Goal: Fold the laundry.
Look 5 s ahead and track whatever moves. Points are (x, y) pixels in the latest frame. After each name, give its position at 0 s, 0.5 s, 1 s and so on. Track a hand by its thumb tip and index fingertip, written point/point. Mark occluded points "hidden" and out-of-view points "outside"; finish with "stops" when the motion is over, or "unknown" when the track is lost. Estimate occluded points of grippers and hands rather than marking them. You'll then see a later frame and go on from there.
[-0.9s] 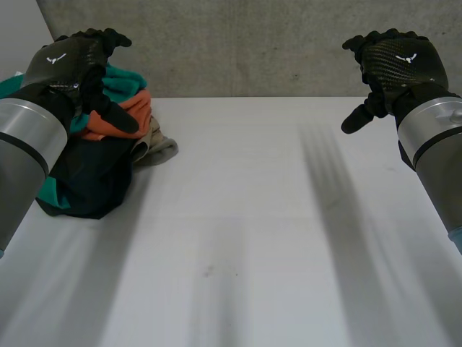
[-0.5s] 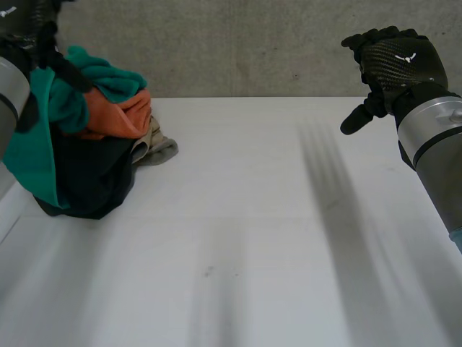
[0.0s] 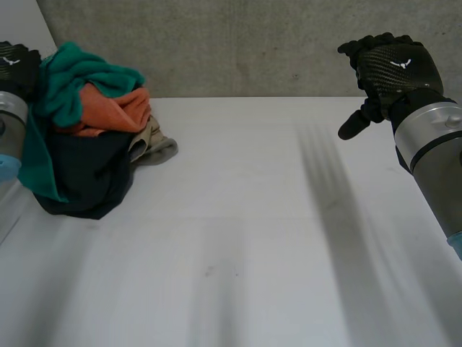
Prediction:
green towel: (64, 109) (119, 51) (196, 154) (223, 194) (248, 176) (281, 159) (262, 186) (247, 208) (267, 185) (319, 193) (329, 156)
left robot hand: (45, 88)/(48, 65) (119, 0)/(134, 0) (172, 119)/(189, 72) (179, 199)/(195, 154) (178, 175)/(188, 149) (193, 128)/(198, 107) (212, 200)/(223, 162) (229, 242)/(243, 197) (190, 173)/(195, 153) (173, 173)/(181, 151) (196, 186)/(199, 142)
right robot hand: (343, 135)/(340, 49) (351, 123)/(351, 34) (348, 169)/(328, 95) (314, 207)/(290, 161) (307, 160)/(291, 133) (327, 94)/(316, 70) (331, 161)/(310, 121) (328, 219)/(305, 173) (361, 164)/(348, 147) (397, 169)/(372, 148) (376, 110)/(358, 87)

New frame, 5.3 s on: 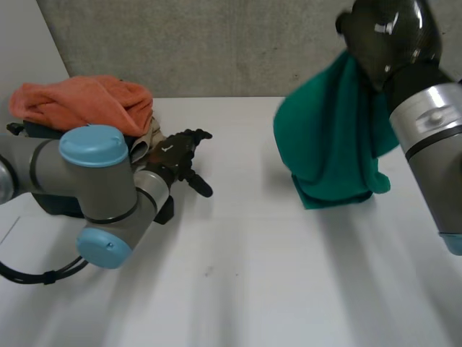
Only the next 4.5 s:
green towel: (334, 134) (315, 108) (297, 158) (281, 214) (277, 232) (277, 233) (252, 208) (215, 166) (195, 148) (208, 212)
left robot hand: (209, 193)/(210, 136) (262, 210)/(260, 173) (214, 182)/(217, 160) (169, 196)/(179, 154) (156, 238)/(170, 194) (145, 232)/(154, 212) (143, 158)/(148, 146) (131, 60)/(136, 47) (80, 17)/(91, 11) (98, 99)/(108, 67)
right robot hand: (363, 74)/(349, 51) (363, 40)/(349, 12) (370, 113)/(354, 89) (378, 195)/(353, 160) (373, 216)/(343, 176) (359, 223)/(333, 195) (359, 197)/(339, 162) (345, 168)/(331, 114) (269, 204)/(260, 159) (350, 167)/(337, 150)

